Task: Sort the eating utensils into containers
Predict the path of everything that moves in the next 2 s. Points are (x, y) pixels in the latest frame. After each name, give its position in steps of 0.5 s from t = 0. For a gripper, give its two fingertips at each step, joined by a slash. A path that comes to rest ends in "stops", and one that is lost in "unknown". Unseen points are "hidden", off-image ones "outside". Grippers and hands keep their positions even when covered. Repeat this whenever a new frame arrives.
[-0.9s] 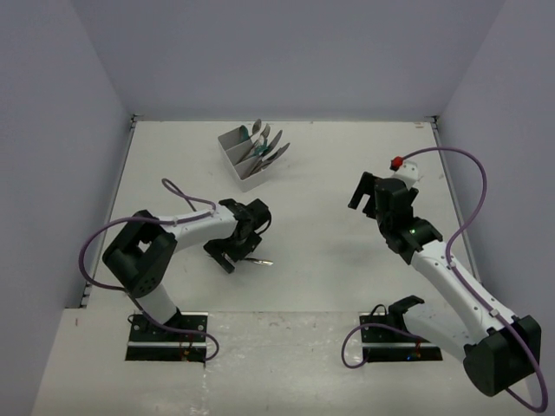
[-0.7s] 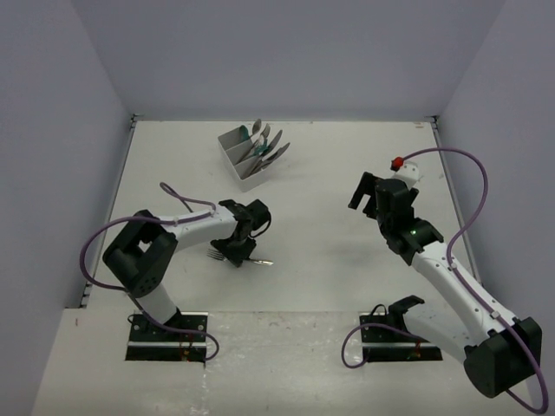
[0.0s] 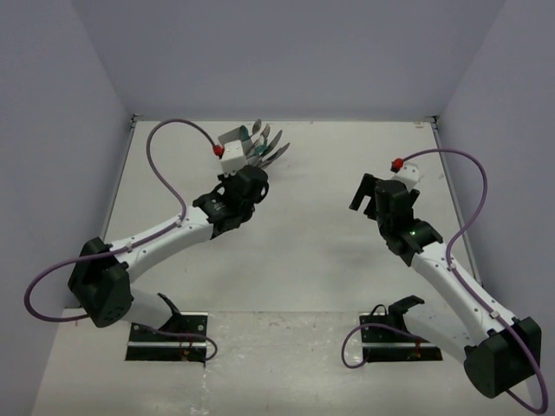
robot's left gripper: (244, 181)/(244, 181) (237, 124)/(237, 124) (250, 126)/(250, 126) (241, 138)/(249, 143) (211, 108)/(243, 114)
robot's right gripper: (358, 194)/(388, 204) (363, 197)/(394, 206) (365, 194)/(396, 203) (367, 191)/(398, 201) (369, 182)/(399, 194)

